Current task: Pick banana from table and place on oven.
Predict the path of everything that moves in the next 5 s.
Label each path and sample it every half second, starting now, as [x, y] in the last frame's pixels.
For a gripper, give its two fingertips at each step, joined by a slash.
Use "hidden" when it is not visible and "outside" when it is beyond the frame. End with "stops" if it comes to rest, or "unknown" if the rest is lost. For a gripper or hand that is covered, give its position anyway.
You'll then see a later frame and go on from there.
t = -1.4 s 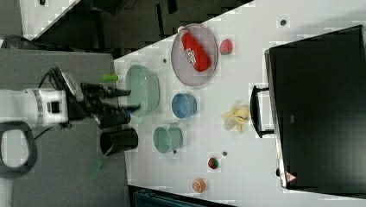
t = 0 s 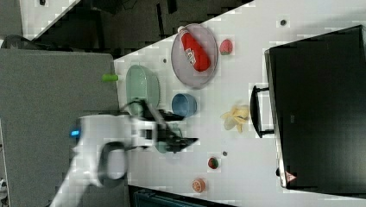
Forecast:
peeled toy banana: [236, 118] [236, 118] [236, 118] [229, 116] [211, 113] [196, 109] [231, 115] [265, 121] [294, 125] [292, 124] [292, 122]
black robot gripper: [184, 117]/[198, 139] [202, 116]/[214, 134] [219, 115]/[229, 130] [222, 113]/[230, 126] [205, 111]/[214, 122] [189, 110]/[199, 119] [222, 115]/[233, 126] [255, 121]/[267, 134] [282, 124]/[295, 141] [281, 117]/[295, 143] [268, 111]/[283, 142]

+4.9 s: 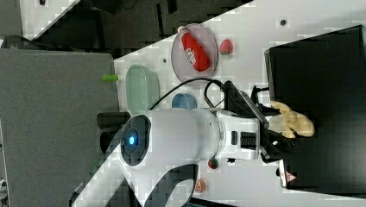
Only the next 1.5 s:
black robot gripper: [281, 112]/[295, 144] [228, 109]/[245, 134] [150, 121]/[168, 143] [72, 136]/[89, 157]

